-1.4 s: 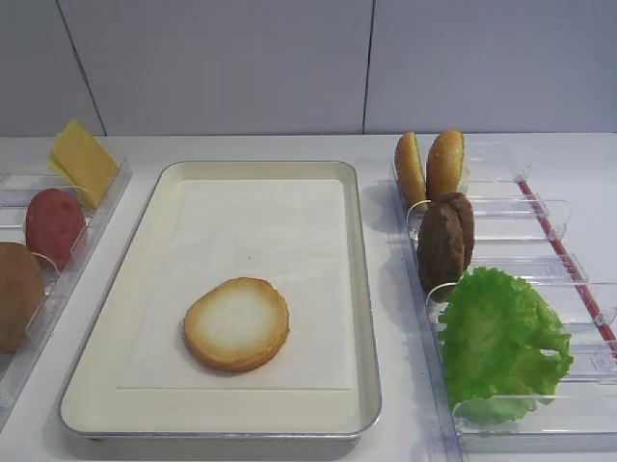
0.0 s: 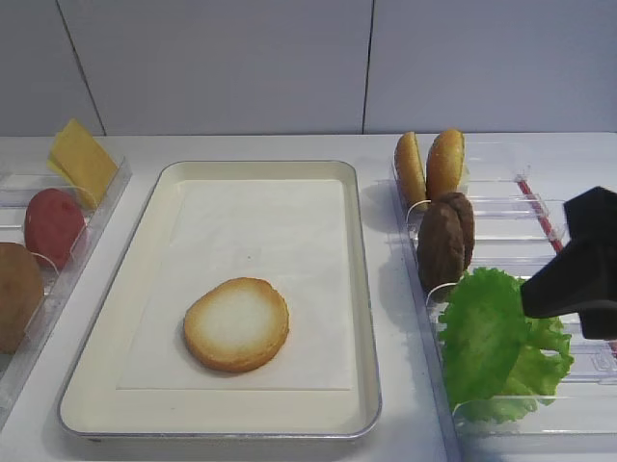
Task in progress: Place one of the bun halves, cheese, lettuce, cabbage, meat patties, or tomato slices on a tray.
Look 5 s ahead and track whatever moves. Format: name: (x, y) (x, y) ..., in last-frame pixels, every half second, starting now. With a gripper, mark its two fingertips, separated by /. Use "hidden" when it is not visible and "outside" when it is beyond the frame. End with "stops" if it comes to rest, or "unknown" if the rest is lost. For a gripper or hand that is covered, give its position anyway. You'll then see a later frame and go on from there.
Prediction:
green lettuce leaf: (484, 338) (483, 332) (403, 296) (217, 270) (200, 305) (217, 318) (230, 319) stops
robot's right gripper: (535, 310)/(584, 328) (470, 332)/(514, 345) (454, 241)/(460, 242) (203, 255)/(211, 256) (194, 290)/(200, 290) (240, 306)/(246, 305) (246, 308)/(261, 305) (247, 253)/(307, 234) (328, 130)/(383, 121) outside outside

